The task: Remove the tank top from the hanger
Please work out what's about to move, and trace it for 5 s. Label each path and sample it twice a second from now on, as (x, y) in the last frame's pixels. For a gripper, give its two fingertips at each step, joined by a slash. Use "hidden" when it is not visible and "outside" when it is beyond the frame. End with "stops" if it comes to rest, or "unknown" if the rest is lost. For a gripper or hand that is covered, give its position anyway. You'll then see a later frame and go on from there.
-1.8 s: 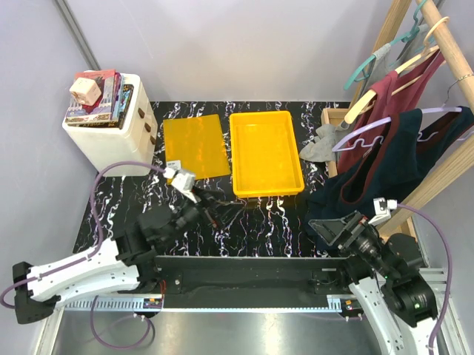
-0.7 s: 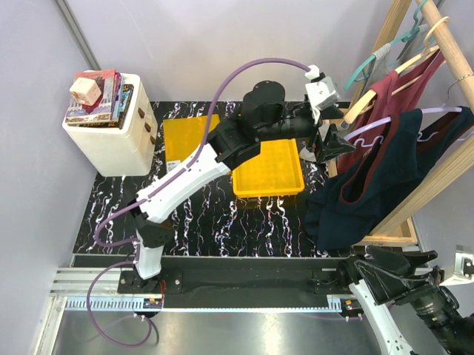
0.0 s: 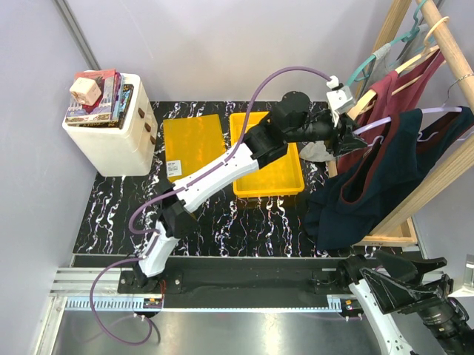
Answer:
navy tank top: (374, 181) (375, 180) (374, 175) (349, 175) (298, 197) (278, 212) (276, 219) (276, 219) (276, 219) stops
lavender plastic hanger: (419, 126) (420, 125) (414, 115) (366, 118) (292, 142) (268, 157) (267, 166) (266, 171) (267, 172) (270, 166) (275, 158)
robot's left gripper: (362, 130)/(367, 143) (369, 137)/(370, 140) (367, 128)/(368, 130) (317, 139)/(319, 141) (229, 171)/(230, 173) (221, 188)/(223, 189) (226, 190)/(227, 192) (223, 198)/(225, 199) (218, 193)/(229, 202) (186, 183)/(194, 197) (238, 183)/(254, 189)
robot's right gripper: (364, 265)/(376, 249) (365, 266)/(377, 250) (366, 265)/(378, 250) (355, 255)/(371, 240) (328, 224)/(346, 211) (319, 167)/(337, 167) (261, 180)/(287, 172) (259, 143)/(272, 141) (265, 152)/(265, 152) (274, 143)/(274, 143) (280, 132)/(280, 132)

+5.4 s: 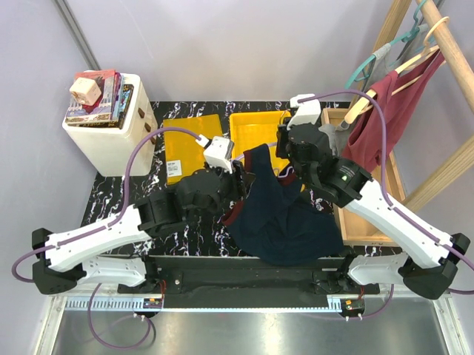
navy tank top: (279, 216) (280, 217) (272, 212) (270, 214) (271, 218) (272, 221) stops
lavender plastic hanger: (280, 158) (283, 160) (288, 164) (283, 157) (275, 147) (286, 168) (307, 191) (315, 189) (352, 156) (417, 137) (429, 148)
robot's left gripper: (241, 171)/(253, 174) (251, 164)/(251, 164) (202, 165)/(202, 165) (201, 173)/(201, 173) (227, 169)/(227, 169) (201, 172)/(221, 179) (243, 171)/(255, 194) (262, 205)/(262, 206) (284, 179)/(285, 181) (353, 147)/(355, 149) (362, 162)/(364, 164)
robot's right gripper: (281, 132)/(281, 132) (281, 136)/(281, 136) (306, 143)/(306, 143) (311, 126)/(311, 126) (289, 110)/(289, 110) (305, 142)/(305, 142) (315, 162)/(315, 162) (326, 163)/(332, 162) (418, 168)/(432, 156) outside/(473, 166) outside

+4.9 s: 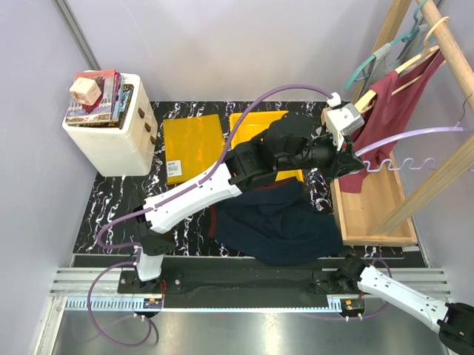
navy tank top: (272, 223) (272, 223) (272, 223) (272, 222) (272, 222) (278, 221) (271, 185) (270, 157) (274, 143) (266, 140) (262, 149)
robot's left gripper: (362, 160)/(363, 162) (337, 164)/(352, 189) (255, 175)/(273, 201) (252, 225)/(273, 241) (265, 229)/(278, 237) (279, 231)/(279, 231) (269, 160)/(269, 160) (274, 94)/(274, 94) (275, 105)/(275, 105) (246, 106)/(246, 106) (268, 122)/(268, 122)
robot's right gripper: outside (469, 194)/(470, 173) (425, 184)/(437, 168) (335, 178)/(356, 164) (318, 187)/(338, 172) (329, 186)/(347, 174) (349, 176)/(367, 167) (328, 167)/(351, 160) (329, 164)/(351, 158) (327, 163)/(349, 157) (322, 163)/(345, 157)

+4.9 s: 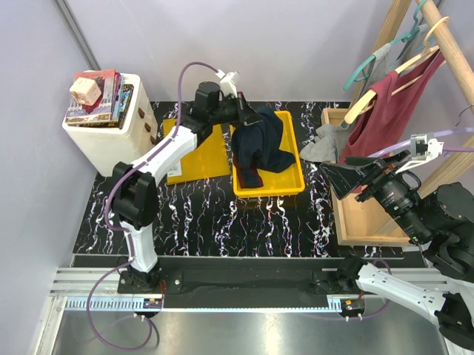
navy tank top: (261, 147) (264, 155) stops
red tank top: (384, 122) (384, 122) (384, 122) (384, 122) (384, 122) (384, 123) (385, 123) (385, 125) (382, 130) (379, 134) (387, 149)
cream hanger: (403, 76) (403, 76) (403, 76) (403, 76) (403, 76) (404, 76) (405, 77) (406, 79) (406, 86) (407, 92) (411, 113)
robot's left gripper: (261, 117)/(261, 117) (276, 141)/(276, 141) (253, 144)/(270, 144) (295, 95)/(308, 106) (348, 90)/(362, 109) (354, 97)/(366, 105) (368, 105)/(373, 108) (371, 101)/(376, 104) (368, 81)/(373, 83) (369, 79)/(373, 81) (372, 122)/(376, 126)
robot's right gripper: (321, 162)/(344, 156) (322, 163)/(345, 157) (332, 158)/(356, 152) (376, 147)/(400, 140) (384, 155)/(404, 147) (385, 159)/(402, 150) (389, 163)/(406, 154) (393, 166)/(410, 156) (397, 167)/(412, 157) (417, 166)/(428, 157) (456, 171)/(460, 161)

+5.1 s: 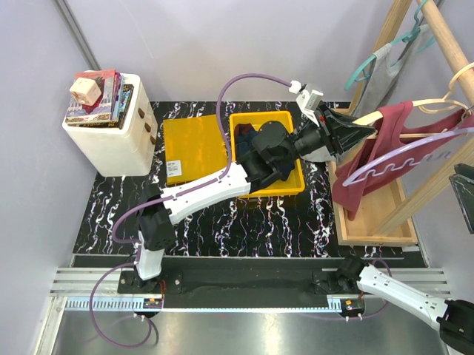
red tank top: (389, 153) (390, 157) (392, 157) (392, 157) (392, 152) (386, 144) (353, 158) (271, 185) (252, 203) (249, 209) (249, 210)
cream hanger: (413, 119) (418, 121) (420, 122) (419, 117) (416, 112) (410, 102) (359, 110) (261, 137) (242, 166) (243, 173) (244, 179)
robot's left gripper: (370, 124)/(374, 128) (377, 119)/(390, 133) (382, 128)/(395, 145) (391, 135)/(394, 138) (389, 127)/(393, 130) (380, 112)/(383, 115) (323, 127)/(326, 131) (226, 163)/(229, 167) (218, 189)/(222, 192) (221, 189)/(224, 192) (216, 186)/(227, 196)
robot's right gripper: (452, 171)/(457, 161) (427, 167)/(438, 160) (425, 169)/(436, 162) (424, 170)/(435, 163) (426, 171)/(436, 163) (425, 170)/(435, 163) (382, 162)/(401, 156) (295, 157)/(319, 144) (239, 145)/(263, 133) (239, 146)/(252, 139) (248, 149)/(251, 147)

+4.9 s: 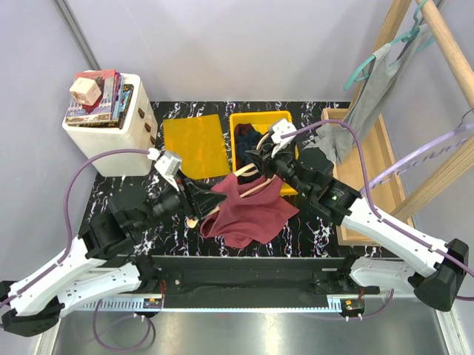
cream hanger: (244, 181) (244, 166) (243, 182) (244, 192) (243, 196) (242, 196) (242, 194) (241, 194) (243, 193) (248, 172) (254, 165)
robot's left gripper: (219, 189)/(226, 195) (198, 184)/(214, 201) (176, 182)/(190, 200) (209, 181)/(224, 198) (227, 190)/(235, 204) (233, 202)/(234, 204) (231, 199)/(236, 207) (224, 203)/(230, 214) (229, 208)/(229, 208) (214, 207)/(214, 207) (187, 195)/(187, 195)
robot's right gripper: (249, 151)/(252, 148) (244, 135)/(247, 131) (249, 148)/(252, 144) (249, 157)/(251, 153) (246, 160)/(249, 155) (245, 161)/(247, 156) (246, 159)/(249, 154) (247, 158)/(249, 154) (247, 158)/(250, 153) (260, 136)/(263, 133) (281, 129)/(285, 126)

